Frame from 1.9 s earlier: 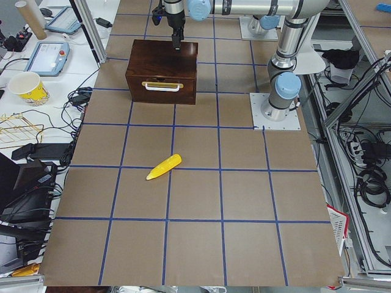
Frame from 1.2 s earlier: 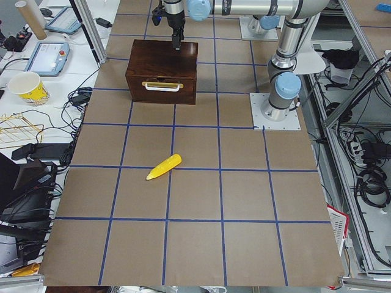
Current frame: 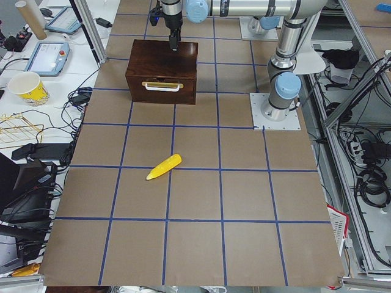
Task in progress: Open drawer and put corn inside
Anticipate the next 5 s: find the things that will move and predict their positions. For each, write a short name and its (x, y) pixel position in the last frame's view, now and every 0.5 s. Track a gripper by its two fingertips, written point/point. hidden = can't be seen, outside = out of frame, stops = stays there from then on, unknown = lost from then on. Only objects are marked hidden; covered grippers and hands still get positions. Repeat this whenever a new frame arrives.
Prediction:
robot's left gripper: (176, 54)/(179, 42) (175, 53)/(178, 41) (174, 53)/(177, 41) (169, 72)/(170, 58) (164, 94)/(167, 78) (157, 104)/(161, 88) stops

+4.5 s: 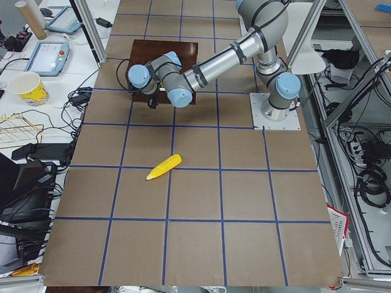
wooden drawer with white handle: (162, 86) (162, 86) (162, 86) (162, 87) (161, 88) (161, 89) (161, 90) (161, 91) (160, 93) stops
robot's left gripper: (157, 104)/(159, 88) (157, 106)/(160, 89) (155, 107)/(158, 90) (154, 108)/(157, 91) (153, 110)/(157, 94) (152, 112)/(157, 96) (150, 113)/(157, 97) (150, 117)/(157, 101) (149, 120)/(157, 104) (149, 124)/(157, 108) (148, 128)/(156, 112)

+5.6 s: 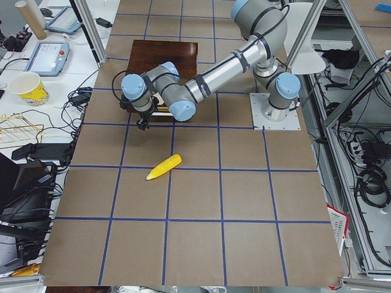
yellow corn cob: (164, 167) (164, 167) (164, 167) (164, 167) (164, 167) (164, 167) (164, 167) (163, 165) (157, 154) (150, 143) (145, 130)
robot's left gripper: (148, 127)/(156, 111) (149, 125)/(156, 109) (158, 144)/(159, 126) (165, 152)/(160, 135) (167, 161)/(161, 144) (169, 169)/(163, 153) (169, 172)/(164, 156) (168, 171)/(166, 162) (165, 169)/(163, 162) (159, 160)/(157, 153) (148, 132)/(147, 128)

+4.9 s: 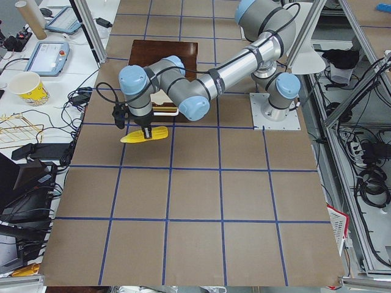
yellow corn cob: (145, 135) (143, 109) (142, 85) (149, 87) (156, 90) (158, 94) (158, 97) stops
robot's left gripper: (150, 139)/(149, 134) (144, 108)/(144, 104) (146, 88)/(146, 84) (154, 88)/(156, 84) (158, 92)/(160, 88) (160, 97)/(162, 93) (158, 103)/(161, 92) (156, 99)/(161, 85) (153, 87)/(159, 73) (157, 64)/(162, 52) (169, 51)/(170, 39)

